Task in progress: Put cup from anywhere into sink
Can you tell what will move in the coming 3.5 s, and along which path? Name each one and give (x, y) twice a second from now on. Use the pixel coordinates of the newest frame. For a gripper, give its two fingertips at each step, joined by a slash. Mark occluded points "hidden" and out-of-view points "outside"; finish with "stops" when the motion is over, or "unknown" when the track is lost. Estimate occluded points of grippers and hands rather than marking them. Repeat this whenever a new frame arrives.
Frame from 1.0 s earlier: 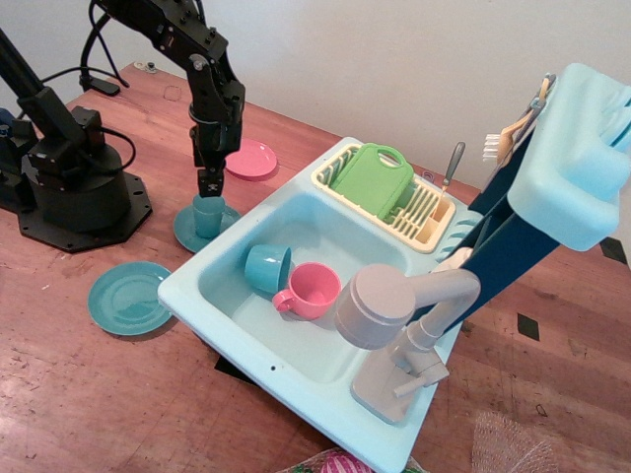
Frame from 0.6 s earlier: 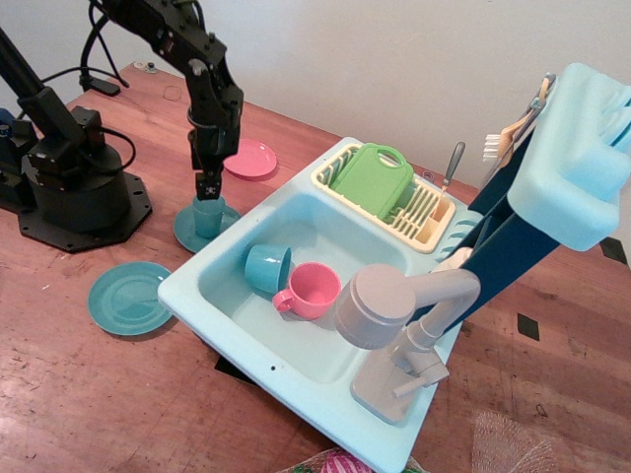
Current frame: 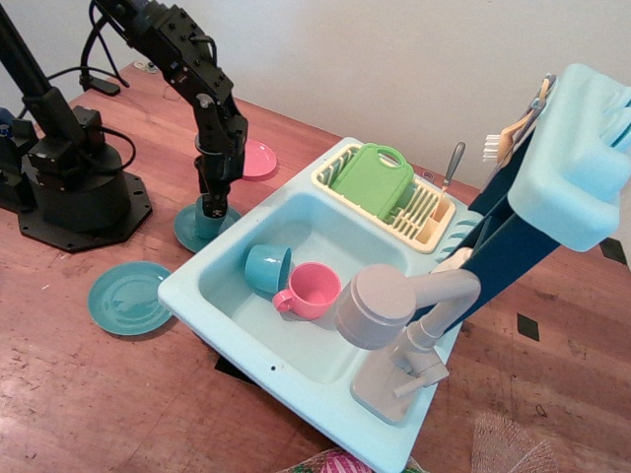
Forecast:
small teal cup: (209, 216) (215, 216) (224, 209) (272, 154) (356, 168) (370, 207) (339, 219) (335, 233)
black robot gripper: (215, 219)/(217, 204) (217, 211)/(219, 206) (227, 204)/(229, 199) (273, 146)/(276, 141) (359, 159)/(362, 154) (374, 197)/(377, 192) (341, 208)/(344, 203) (337, 221)/(340, 216)

